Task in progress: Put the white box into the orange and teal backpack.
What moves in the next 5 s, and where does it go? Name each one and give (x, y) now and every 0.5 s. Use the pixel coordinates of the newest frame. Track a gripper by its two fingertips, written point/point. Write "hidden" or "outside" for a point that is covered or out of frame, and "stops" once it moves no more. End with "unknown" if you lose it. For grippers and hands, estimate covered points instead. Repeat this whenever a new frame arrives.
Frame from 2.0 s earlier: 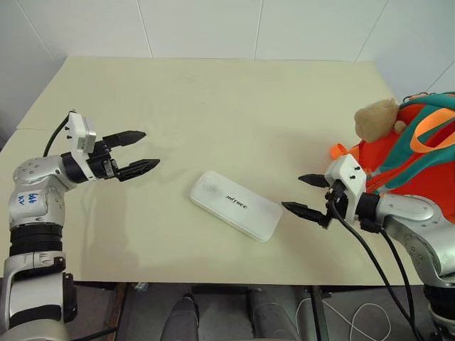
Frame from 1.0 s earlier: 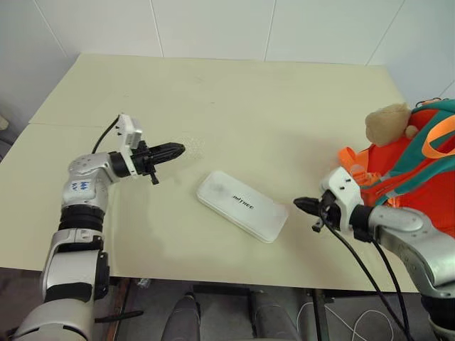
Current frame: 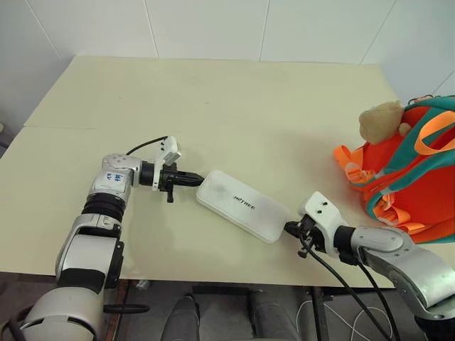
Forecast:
white box: (243, 206) (241, 209) (240, 213) (240, 215) (240, 215) (240, 215) (240, 215) (240, 215) (240, 214) (242, 209) (230, 204)
left gripper: (204, 178)/(203, 181) (199, 190)/(199, 193) (196, 201)/(195, 204) (194, 206)/(193, 209) (191, 197)/(188, 200) (188, 187)/(184, 190) (190, 200)/(181, 204) (204, 205)/(193, 214) (216, 205)/(203, 212) (218, 199)/(211, 203) (207, 195)/(200, 199)
right gripper: (284, 228)/(284, 225) (284, 222)/(285, 219) (285, 219)/(286, 215) (286, 216)/(288, 211) (289, 211)/(298, 198) (292, 206)/(307, 185) (291, 206)/(309, 182) (287, 207)/(303, 182) (286, 208)/(300, 183) (289, 210)/(306, 186) (338, 193)/(368, 178)

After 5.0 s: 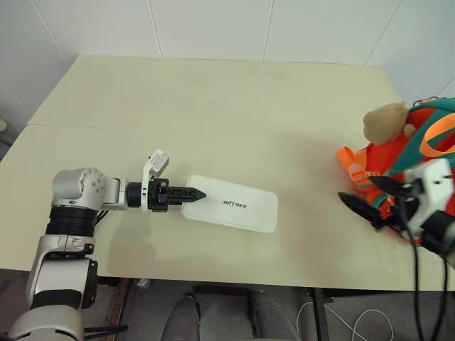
white box: (230, 204) (227, 195) (210, 173) (192, 151) (173, 133) (165, 121) (169, 106) (174, 84) (205, 124) (233, 130) (286, 142)
orange and teal backpack: (425, 169) (425, 169) (392, 154) (358, 140) (317, 125) (309, 144) (316, 154) (315, 153) (316, 153) (317, 152) (313, 149)
beige plush zipper charm: (382, 121) (382, 121) (341, 111) (300, 100) (244, 98) (235, 142) (241, 163) (248, 163) (250, 168) (244, 163) (245, 157)
left gripper: (207, 195)/(200, 199) (203, 187)/(198, 190) (187, 167)/(181, 171) (170, 147)/(165, 152) (151, 130)/(147, 136) (143, 120)/(139, 126) (140, 108)/(136, 113) (133, 95)/(129, 97) (167, 128)/(161, 118) (203, 131)/(200, 115) (267, 145)/(266, 131)
right gripper: (338, 193)/(368, 178) (397, 193)/(434, 181) (350, 160)/(376, 150) (304, 127)/(317, 120) (259, 106)/(263, 100) (267, 163)/(269, 156) (285, 187)/(286, 180) (292, 185)/(294, 178) (291, 183)/(292, 177) (287, 183)/(289, 176) (278, 183)/(279, 177)

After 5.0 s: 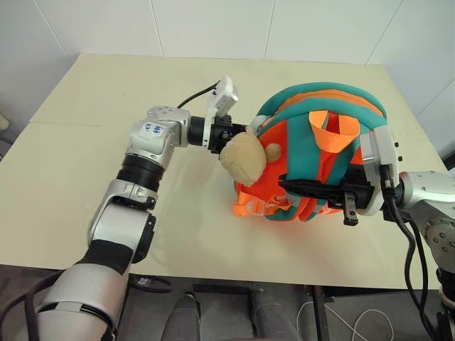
beige plush zipper charm: (245, 157) (248, 166) (247, 161) (239, 157) (237, 153) (233, 147) (232, 133) (233, 122) (224, 123) (214, 124) (207, 133)
left gripper: (267, 145)/(266, 131) (272, 151)/(272, 136) (246, 151)/(239, 128) (244, 144)/(243, 134) (237, 150)/(236, 138) (219, 163)/(216, 143) (222, 166)/(216, 141) (227, 151)/(216, 130) (223, 143)/(214, 126) (219, 135)/(212, 122) (213, 142)/(208, 130)

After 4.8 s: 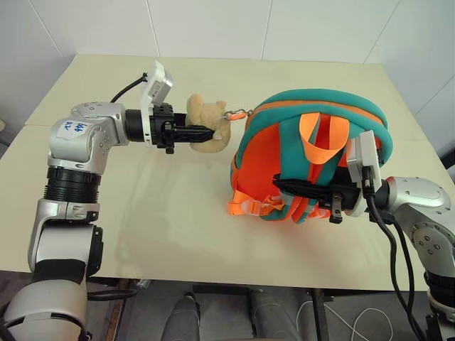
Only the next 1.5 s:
beige plush zipper charm: (209, 125) (204, 146) (212, 167) (215, 175)
left gripper: (215, 134)/(210, 121) (210, 153)/(205, 142) (218, 174)/(215, 164) (222, 181)/(218, 172)

